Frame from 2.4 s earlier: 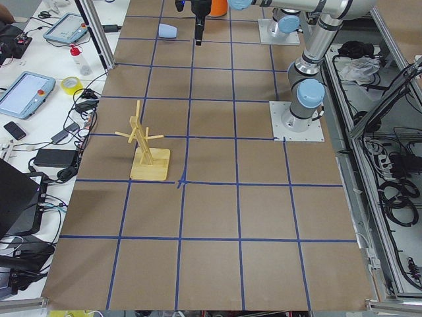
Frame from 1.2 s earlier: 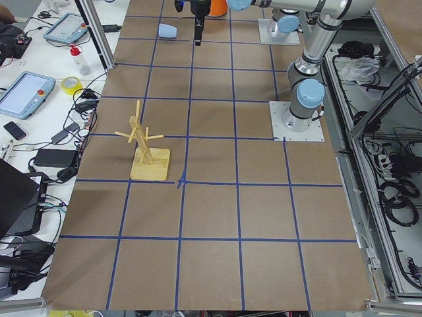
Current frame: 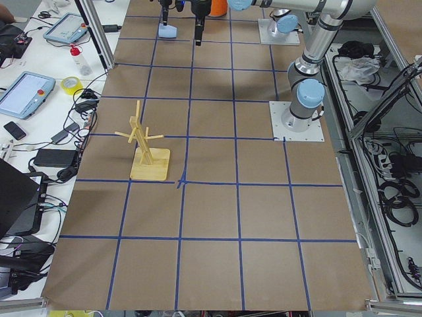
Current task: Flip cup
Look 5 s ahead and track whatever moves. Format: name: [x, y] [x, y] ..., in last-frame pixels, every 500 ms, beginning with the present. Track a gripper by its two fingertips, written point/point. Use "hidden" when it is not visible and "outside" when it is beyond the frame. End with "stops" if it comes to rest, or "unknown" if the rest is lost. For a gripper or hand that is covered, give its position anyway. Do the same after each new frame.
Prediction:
light blue cup: [167, 31] [167, 31] [167, 31] [167, 31] [168, 31] [168, 34] [170, 45] [173, 55] [179, 61] [186, 67] [187, 68]
left gripper: [165, 26]/[166, 17] [164, 32]/[165, 23] [162, 36]/[164, 26] [163, 36]/[164, 27] [163, 36]/[164, 27] [165, 40]/[164, 30] [172, 48]/[166, 42] [180, 57]/[167, 53] [187, 61]/[173, 59] [193, 66]/[179, 64] [195, 67]/[180, 66]

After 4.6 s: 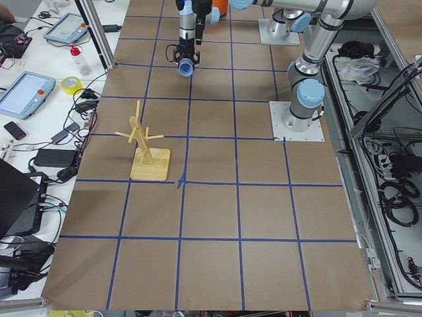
light blue cup: [186, 67] [188, 69] [189, 71] [189, 76] [189, 77] [189, 77] [189, 77] hidden hidden hidden hidden
left gripper: [193, 66]/[179, 65] [195, 67]/[181, 66] [196, 69]/[181, 68] [197, 71]/[181, 71] [197, 63]/[180, 63] [196, 51]/[180, 50] [195, 37]/[179, 35] [188, 21]/[175, 16] [183, 9]/[171, 2] outside outside
right gripper: [198, 45]/[198, 41] [198, 45]/[198, 41] [198, 45]/[198, 41] [198, 45]/[198, 41] [197, 53]/[197, 49] [196, 65]/[196, 60] [193, 75]/[193, 71] [187, 80]/[187, 75] [183, 83]/[183, 78] [186, 78]/[186, 74] [186, 74]/[186, 73]

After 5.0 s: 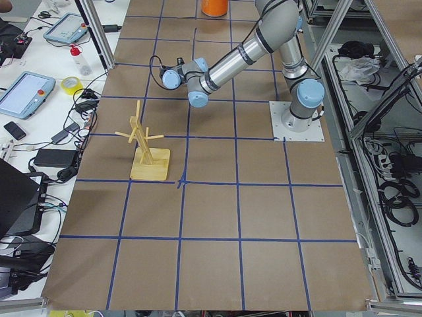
light blue cup: hidden hidden hidden [145, 98] [150, 102] [155, 105] [158, 107] stops
right gripper: [186, 75]/[186, 73] [173, 70]/[173, 68] [159, 82]/[159, 80] [144, 95]/[146, 93] [149, 99]/[150, 96] [154, 101]/[155, 99] [159, 97]/[159, 94] [164, 83]/[162, 79] [169, 70]/[165, 64] [183, 61]/[180, 55] [189, 53]/[186, 47]

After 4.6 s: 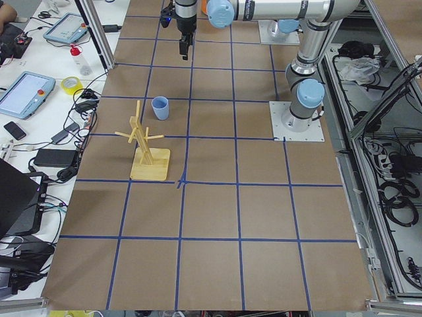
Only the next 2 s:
right gripper: [185, 60]/[182, 54] [189, 51]/[187, 46] [193, 43]/[191, 38] [194, 40]/[193, 35] [194, 39]/[194, 34]

